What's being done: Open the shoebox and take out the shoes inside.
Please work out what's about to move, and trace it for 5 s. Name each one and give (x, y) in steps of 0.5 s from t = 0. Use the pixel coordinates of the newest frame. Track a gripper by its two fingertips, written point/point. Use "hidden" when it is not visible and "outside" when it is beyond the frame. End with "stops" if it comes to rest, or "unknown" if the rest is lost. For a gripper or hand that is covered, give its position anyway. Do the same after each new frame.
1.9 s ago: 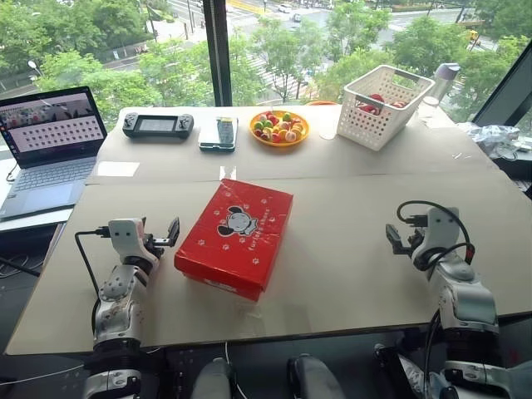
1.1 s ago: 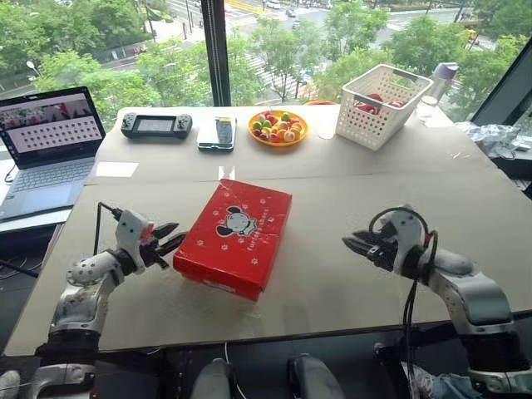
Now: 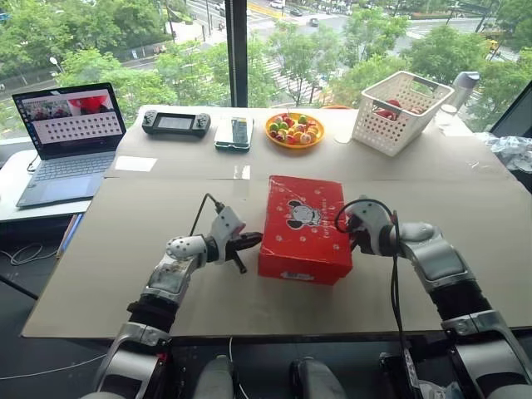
red shoebox: (305, 230) (319, 225) (314, 225) (309, 226) (303, 225) (278, 212) (249, 221) (249, 226) stops
left gripper: (262, 234)/(263, 239) (275, 235)/(277, 238) (263, 241)/(264, 243) (226, 255)/(227, 258) (233, 261)/(234, 264) (227, 268)/(228, 271) (217, 289)/(218, 292) (163, 219)/(164, 223) (191, 235)/(192, 238) (195, 234)/(195, 237) (198, 233)/(199, 236)
right gripper: (341, 249)/(339, 231) (349, 235)/(347, 223) (347, 233)/(346, 224) (346, 237)/(346, 233) (334, 225)/(334, 221) (304, 179)/(304, 174) (194, 101)/(196, 98) (292, 163)/(293, 160) (285, 219)/(297, 199) (284, 221)/(293, 198) (283, 222)/(289, 197)

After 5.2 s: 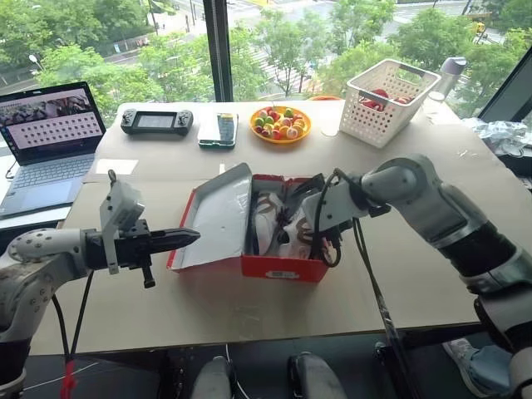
red shoebox: (249, 226) (249, 226) (249, 226) (249, 226) (249, 226) (255, 214) (259, 210) (256, 207) stops
white sneaker: (296, 229) (296, 229) (296, 229) (296, 229) (296, 229) (295, 226) (287, 227) (273, 203) (293, 148) (397, 190) (396, 203)
white sneaker: (263, 223) (263, 223) (263, 223) (263, 223) (263, 223) (265, 209) (269, 204) (259, 201) (263, 205) stops
left gripper: (199, 233)/(200, 236) (202, 235)/(202, 237) (205, 237)/(205, 239) (205, 238)/(205, 241) (207, 239)/(208, 241) (209, 239)/(209, 242) (209, 236)/(209, 239) (210, 235)/(210, 238) (212, 233)/(212, 235) (217, 233)/(218, 236) (216, 233)/(217, 236)
right gripper: (283, 223)/(288, 197) (296, 216)/(291, 184) (313, 221)/(299, 194) (313, 188)/(296, 158) (291, 204)/(277, 170) (305, 218)/(293, 190) (299, 224)/(292, 209) (287, 204)/(283, 193) (305, 158)/(303, 149) (394, 199)/(399, 188) (359, 205)/(370, 183)

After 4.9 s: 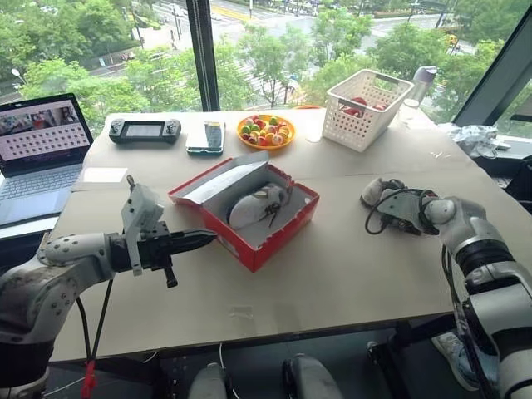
white sneaker: (393, 202) (406, 206) (406, 206) (406, 206) hidden hidden (406, 206) stops
white sneaker: (263, 205) (263, 205) (263, 205) (258, 208) (256, 202) (254, 195) (301, 123) (358, 160) (382, 195) (381, 199) (376, 195)
left gripper: (216, 234)/(217, 236) (216, 232)/(216, 234) (216, 235)/(217, 238) (214, 234)/(214, 237) (214, 233)/(215, 236) (214, 232)/(215, 235) (219, 233)/(220, 235) (227, 234)/(228, 237) (230, 235)/(230, 238) (231, 235)/(232, 238) (229, 230)/(229, 232)
right gripper: (382, 215)/(397, 193) (271, 164)/(262, 143) (266, 211)/(259, 185) (257, 214)/(254, 195) (257, 206)/(255, 192) (259, 196)/(257, 187) (311, 121)/(310, 116) (370, 155)/(369, 151) (380, 196)/(378, 190) (379, 189)/(376, 179) (389, 146)/(393, 141)

